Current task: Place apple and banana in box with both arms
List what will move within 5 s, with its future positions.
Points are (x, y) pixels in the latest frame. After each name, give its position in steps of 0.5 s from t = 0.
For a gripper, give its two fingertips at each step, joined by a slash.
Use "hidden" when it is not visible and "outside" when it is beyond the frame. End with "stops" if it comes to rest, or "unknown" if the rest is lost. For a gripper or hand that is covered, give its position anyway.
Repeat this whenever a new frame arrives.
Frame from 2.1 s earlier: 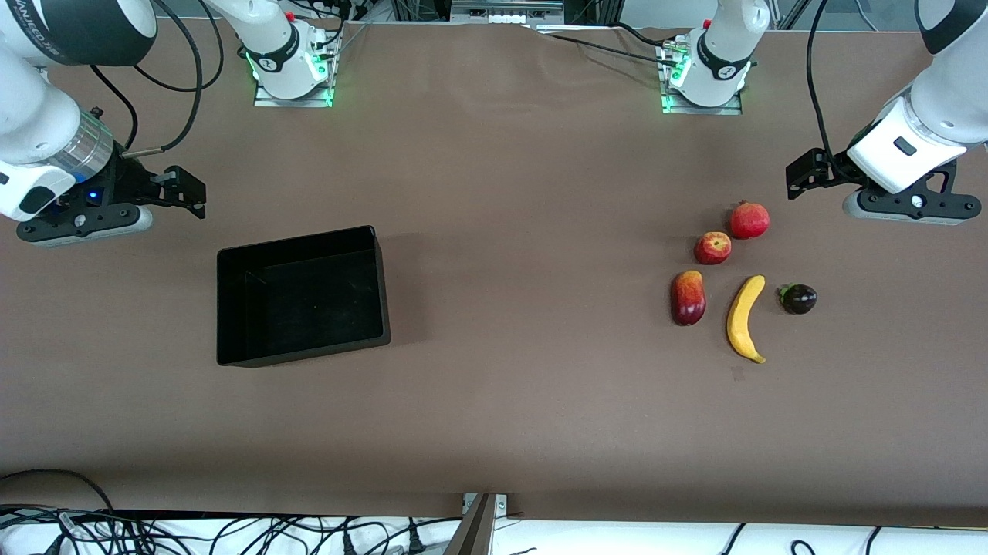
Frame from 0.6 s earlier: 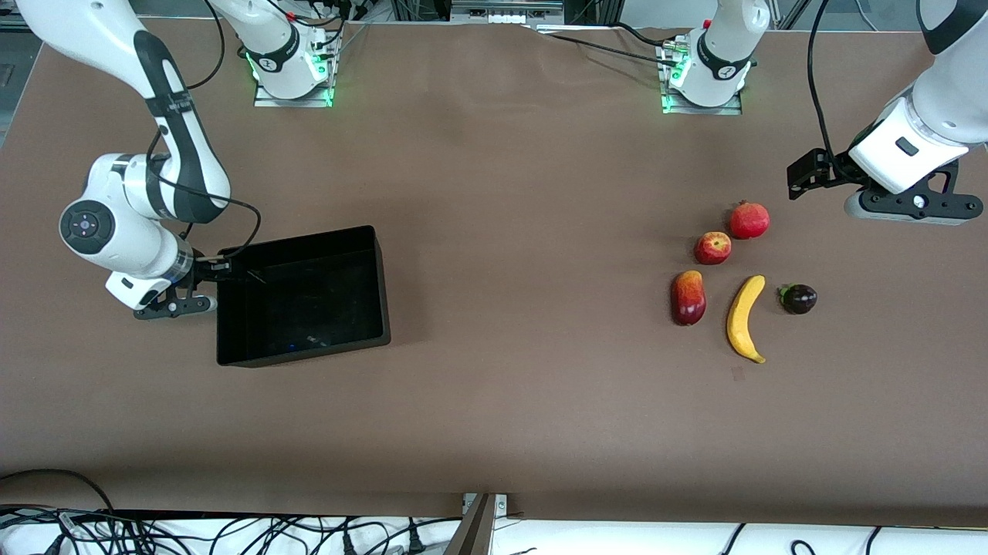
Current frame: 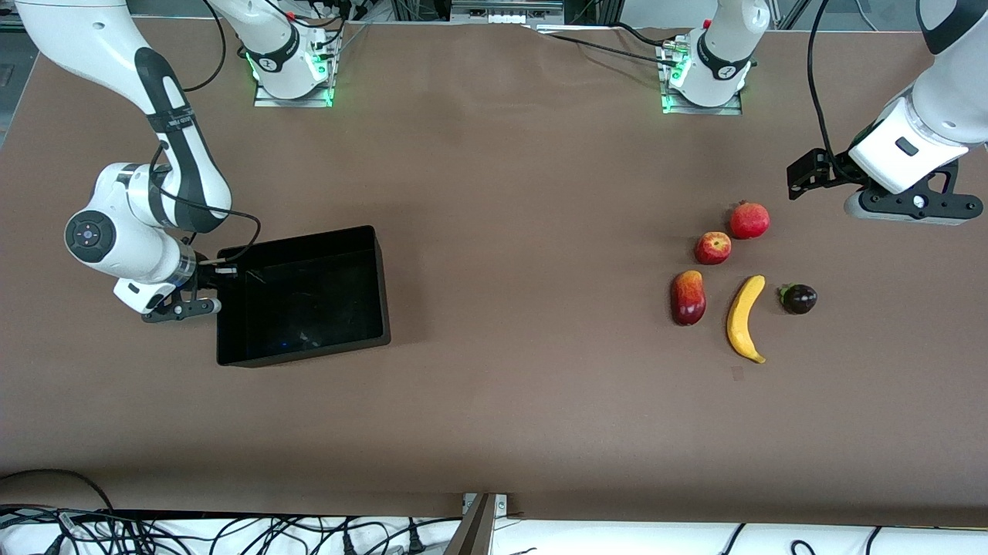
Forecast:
black box: (303, 296) (329, 299) (457, 291) (565, 290) (586, 298) stops
robot's left gripper: (792, 195)/(854, 199) (792, 195)/(854, 199) (792, 195)/(854, 199) (792, 195)/(854, 199) (792, 195)/(854, 199) (792, 195)/(854, 199) (775, 191)/(834, 196) (728, 235)/(774, 243) (699, 244)/(739, 255) (693, 247)/(720, 255) (712, 243)/(742, 251)
robot's right gripper: (220, 286)/(233, 284) (249, 290)/(251, 290) (370, 272)/(372, 271) (493, 263)/(495, 263) (510, 266)/(513, 266) (481, 275)/(513, 276) (343, 260)/(397, 256) (246, 220)/(304, 212) (145, 215)/(201, 206) (122, 211)/(181, 204) (112, 214)/(172, 207)

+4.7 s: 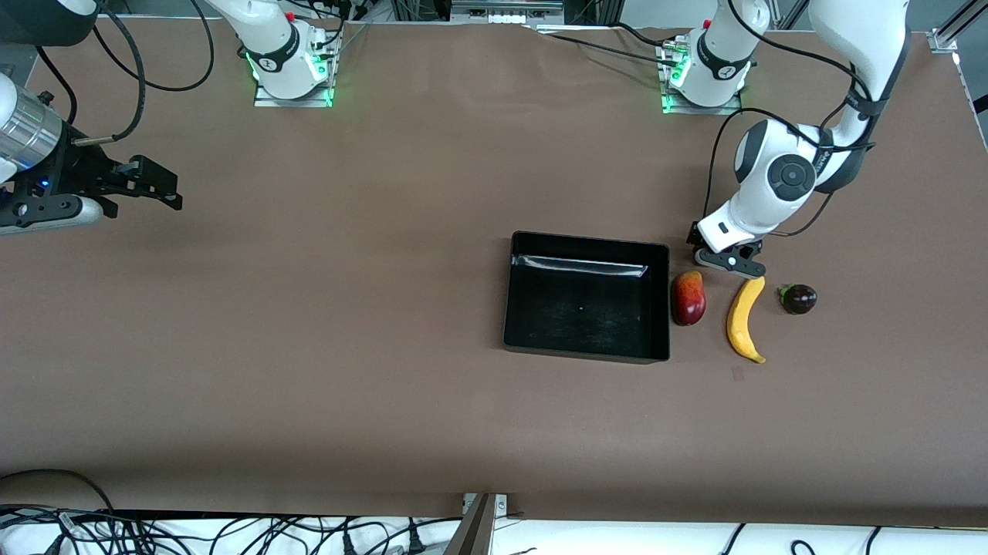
red-yellow apple: hidden hidden (643, 258) (625, 270) (625, 273) (625, 273) (625, 273) (625, 273) (625, 273) (625, 273) hidden
yellow banana: (743, 319) (743, 319) (743, 319) (743, 319) (743, 319) (743, 319) (743, 319) (743, 319) (744, 319) (725, 295) (622, 286)
robot's left gripper: (696, 250)/(722, 258) (691, 237)/(722, 242) (622, 272)/(650, 271) (605, 276)/(636, 274) (643, 276)/(688, 275) (697, 293)/(741, 302) (702, 300)/(744, 312) (717, 305)/(755, 321) (732, 310)/(748, 317) (713, 284)/(728, 290) (598, 279)/(614, 281)
robot's right gripper: (119, 213)/(178, 205) (112, 215)/(172, 208) (127, 217)/(187, 208) (126, 217)/(186, 209) (127, 216)/(187, 209) (143, 215)/(203, 206) stops

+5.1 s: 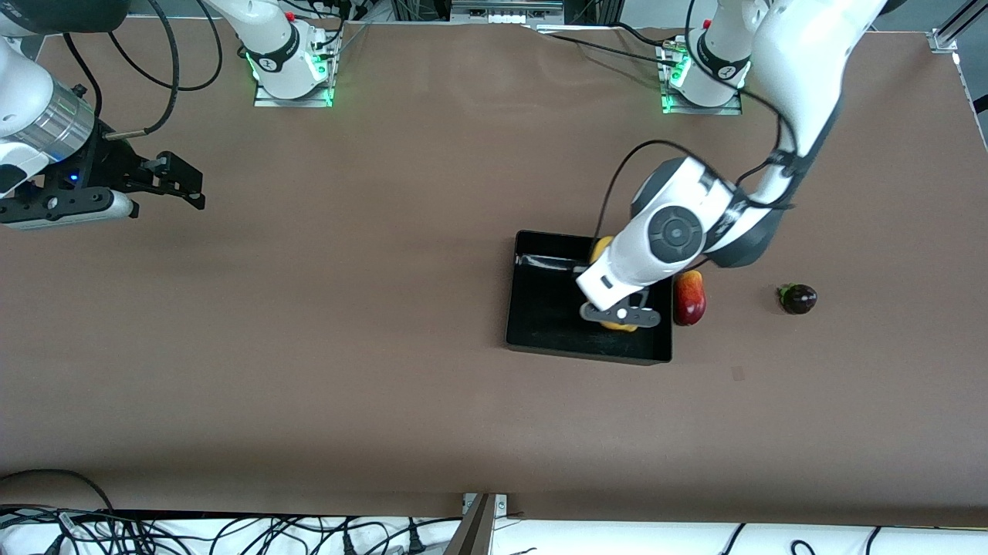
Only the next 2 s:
yellow banana: (608, 285) (564, 289) (556, 293) stops
robot's left gripper: (588, 283)/(603, 284) (545, 288)/(560, 288) (544, 293)/(573, 295) (644, 300)/(692, 299) (755, 267)/(813, 270)
robot's right gripper: (140, 213)/(201, 205) (159, 211)/(221, 202) (187, 218)/(246, 208) (182, 215)/(240, 207) (171, 208)/(230, 200)

